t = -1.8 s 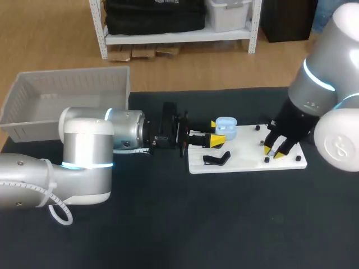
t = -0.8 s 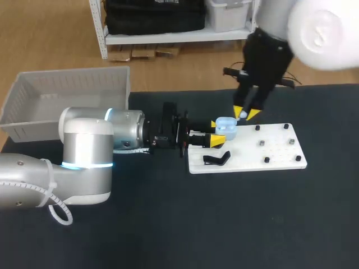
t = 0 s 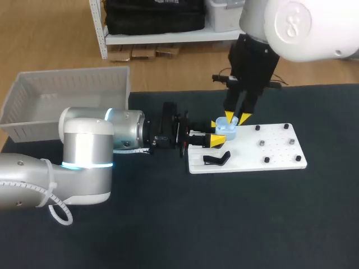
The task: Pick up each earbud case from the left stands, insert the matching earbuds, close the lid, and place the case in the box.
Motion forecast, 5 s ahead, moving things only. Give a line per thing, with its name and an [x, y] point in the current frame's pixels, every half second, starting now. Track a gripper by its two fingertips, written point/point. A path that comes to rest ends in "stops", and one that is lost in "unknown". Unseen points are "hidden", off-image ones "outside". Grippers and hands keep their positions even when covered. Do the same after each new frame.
light blue earbud: [234, 122] [229, 119] [223, 117] [223, 120] stops
robot's right gripper: [231, 123]/[238, 123] [221, 124]/[228, 123] [221, 119]/[227, 118] [220, 122]/[226, 121] [220, 124]/[227, 122] stops

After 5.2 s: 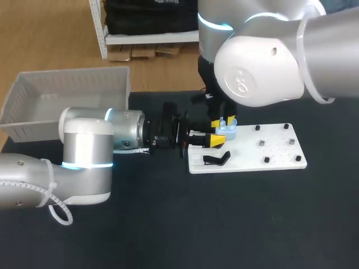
light blue earbud case: [226, 129] [226, 129] [226, 129] [226, 129] [226, 129] [226, 129] [226, 129] [226, 132] [220, 126] [178, 101] [153, 93]
robot's left gripper: [225, 130]/[225, 137] [225, 131]/[225, 137] [225, 131]/[225, 138] [225, 130]/[225, 137] [225, 130]/[225, 137] [225, 130]/[225, 137] [225, 130]/[225, 137] [225, 131]/[225, 138] [219, 125]/[220, 131] [177, 99]/[178, 106] [115, 95]/[119, 101]
robot's right gripper: [220, 126]/[226, 125] [220, 128]/[226, 126] [220, 129]/[226, 127] [207, 127]/[233, 120] [224, 106]/[259, 109] [230, 111]/[264, 116] [230, 122]/[265, 126] [236, 123]/[271, 128] [252, 109]/[288, 113] [265, 117]/[300, 123] [265, 117]/[300, 124]

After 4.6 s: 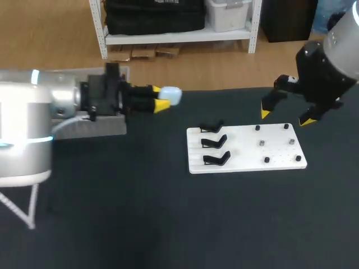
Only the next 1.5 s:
light blue earbud case: [170, 96] [148, 92] [127, 88] [109, 84]
robot's left gripper: [167, 95]/[169, 102] [108, 95]/[112, 100] [96, 87]/[102, 90] [103, 85]/[111, 89]

